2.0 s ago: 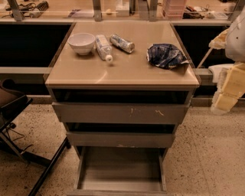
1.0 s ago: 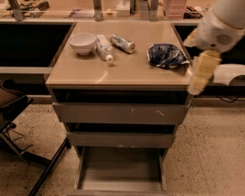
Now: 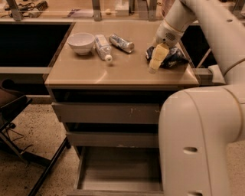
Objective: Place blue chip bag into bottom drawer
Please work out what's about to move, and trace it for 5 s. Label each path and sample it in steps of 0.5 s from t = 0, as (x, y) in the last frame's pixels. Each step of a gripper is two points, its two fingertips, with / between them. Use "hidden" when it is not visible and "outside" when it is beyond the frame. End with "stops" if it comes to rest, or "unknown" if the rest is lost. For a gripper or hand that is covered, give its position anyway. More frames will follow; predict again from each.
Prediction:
blue chip bag: (166, 56) (168, 53) (168, 52) (169, 52) (169, 51) (170, 51) (169, 52) (170, 53) (193, 43) (227, 28) hidden
robot gripper: (152, 71)/(154, 60) (149, 65)/(154, 54) (149, 63)/(155, 52) (151, 63)/(157, 53) (155, 63)/(161, 53) (157, 62)/(162, 53) (158, 59)/(162, 53) (161, 57)/(163, 54) outside outside outside

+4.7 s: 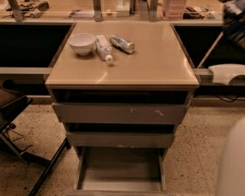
blue chip bag: (238, 23) hidden hidden hidden hidden hidden hidden hidden hidden (212, 159) (191, 166)
robot gripper: outside outside outside outside outside outside outside outside outside (212, 151)/(215, 148) (190, 160)/(193, 156)

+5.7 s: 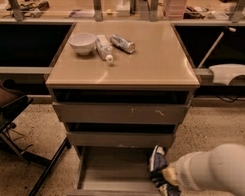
blue chip bag: (164, 176) (151, 185) (139, 194) (138, 180) (140, 166) (142, 156) (142, 158) (141, 164) (141, 166) (141, 168) (142, 169)
robot gripper: (162, 172)/(164, 168) (150, 182)/(153, 178) (139, 192)/(141, 188) (138, 179)/(141, 174) (140, 164)/(143, 160) (143, 154)/(145, 151) (143, 157)/(145, 154) (141, 163)/(143, 160) (141, 165)/(143, 163) (142, 166)/(143, 164) (142, 167)/(144, 165)

